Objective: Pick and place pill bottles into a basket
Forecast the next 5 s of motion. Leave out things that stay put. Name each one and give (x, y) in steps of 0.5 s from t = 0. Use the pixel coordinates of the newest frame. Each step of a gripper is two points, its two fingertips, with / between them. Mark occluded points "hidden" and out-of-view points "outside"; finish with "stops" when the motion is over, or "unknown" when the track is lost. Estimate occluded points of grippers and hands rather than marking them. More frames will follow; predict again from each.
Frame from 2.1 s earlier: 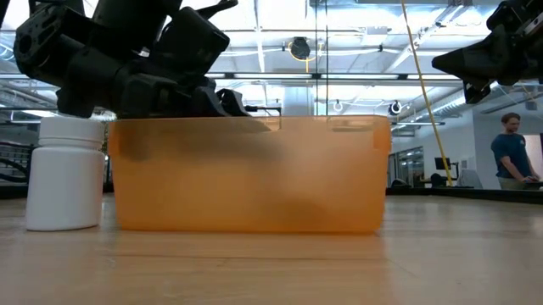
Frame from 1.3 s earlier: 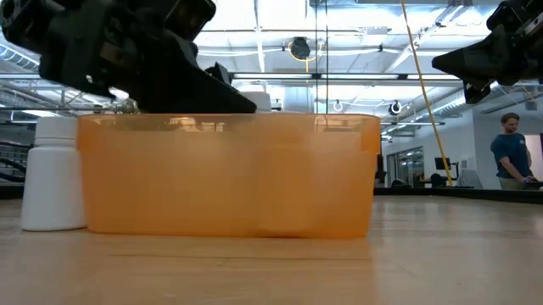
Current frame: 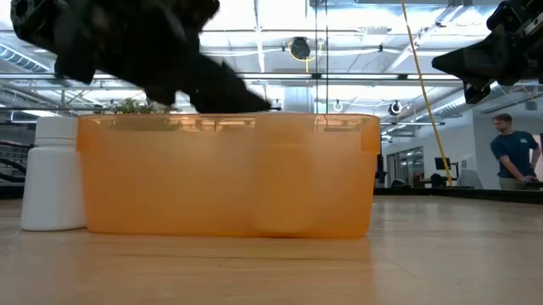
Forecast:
white pill bottle: (60, 174) (60, 174) (60, 174) (60, 174) (60, 174) (72, 172) (63, 144) (103, 87) (144, 90) (178, 102) (179, 145)
robot's left gripper: (268, 102)/(239, 81) (168, 35)/outside (125, 86)/(83, 57) (103, 119)/(42, 80) (105, 175)/(41, 160) (116, 165)/(83, 154) (104, 145)/(78, 130) (145, 76)/(128, 55) (185, 54)/(173, 34) (207, 84)/(191, 68) (214, 123)/(197, 112)

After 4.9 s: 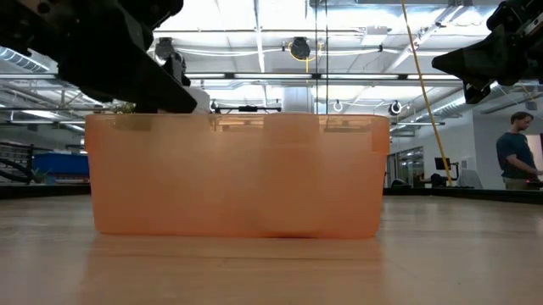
white pill bottle: (180, 141) (176, 164) (179, 168) (181, 172) stops
robot's left gripper: (213, 119)/(197, 109) (216, 136)/(201, 128) (220, 103)/(188, 69) (60, 17)/outside outside outside outside outside outside outside outside

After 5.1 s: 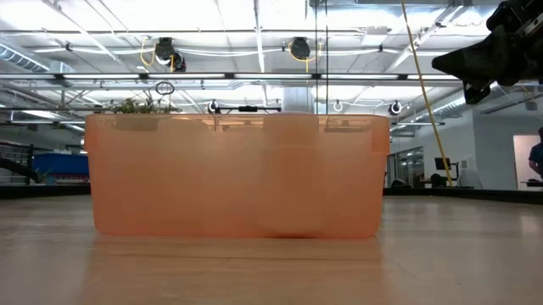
robot's right gripper: (432, 64)/(432, 64) (432, 64)/(432, 64) (432, 64)/(432, 64) (432, 64)/(432, 64) (432, 64)/(432, 64) (432, 64)/(432, 64) (432, 64)/(432, 64) (432, 64)/(432, 64) (432, 64)/(432, 64) (432, 49)/(432, 49) (436, 31)/(434, 35)

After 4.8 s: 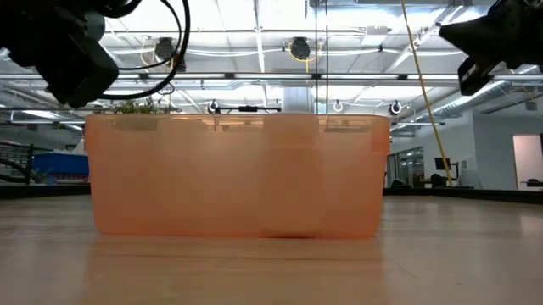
white pill bottle: hidden (0, 41) hidden hidden hidden hidden hidden hidden hidden (216, 3) hidden
robot's left gripper: outside outside outside outside outside outside outside outside outside outside (255, 46)/(238, 10)
robot's right gripper: (438, 36)/(438, 36) (415, 15)/(402, 31) (310, 11)/(303, 16) outside outside outside outside outside outside outside outside

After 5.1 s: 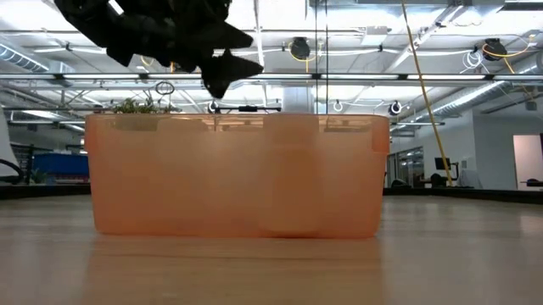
white pill bottle: hidden (294, 53) (286, 60) (281, 48) (276, 42) (274, 54) (243, 57) (207, 55) (180, 61) (182, 106) (185, 152)
robot's left gripper: (260, 64)/(248, 38) (267, 55)/(259, 40) (270, 40)/(262, 25) (269, 44)/(262, 28) (268, 45)/(261, 28) (266, 51)/(261, 37) (242, 66)/(237, 50) (198, 60)/(190, 41) (183, 64)/(171, 46) (190, 99)/(175, 85) (191, 140)/(174, 132)
robot's right gripper: outside (300, 51)/(307, 58) (294, 58)/(299, 64) (288, 40)/(293, 48) (282, 35)/(287, 43) (282, 37)/(291, 46) (308, 64)/(321, 58) (336, 86)/(351, 77) (352, 60)/(360, 67) (360, 57)/(367, 66) (360, 57)/(367, 66)

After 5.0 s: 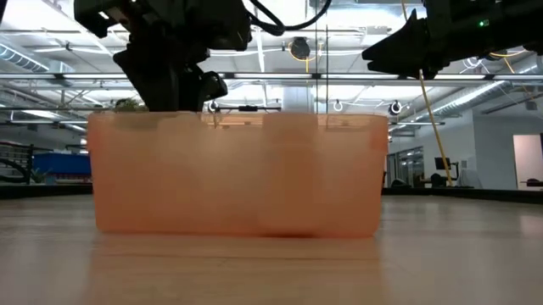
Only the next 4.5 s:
white pill bottle: (185, 152) (188, 169) (188, 169) hidden hidden hidden hidden hidden hidden hidden
robot's left gripper: (191, 140)/(174, 132) (189, 156)/(170, 150) (201, 155)/(170, 143) (201, 127)/(171, 107) (209, 44)/(208, 44) (189, 23)/(189, 22) (164, 64)/(161, 61) (151, 90)/(148, 87) (131, 80)/(126, 76) (139, 86)/(135, 83)
robot's right gripper: (360, 57)/(367, 66) (360, 57)/(367, 67) (360, 58)/(367, 67) (360, 58)/(367, 67) (360, 58)/(366, 68) (365, 54)/(363, 70) (364, 62)/(364, 63) (383, 63)/(383, 65) (427, 25)/(425, 28) (423, 45)/(421, 47)

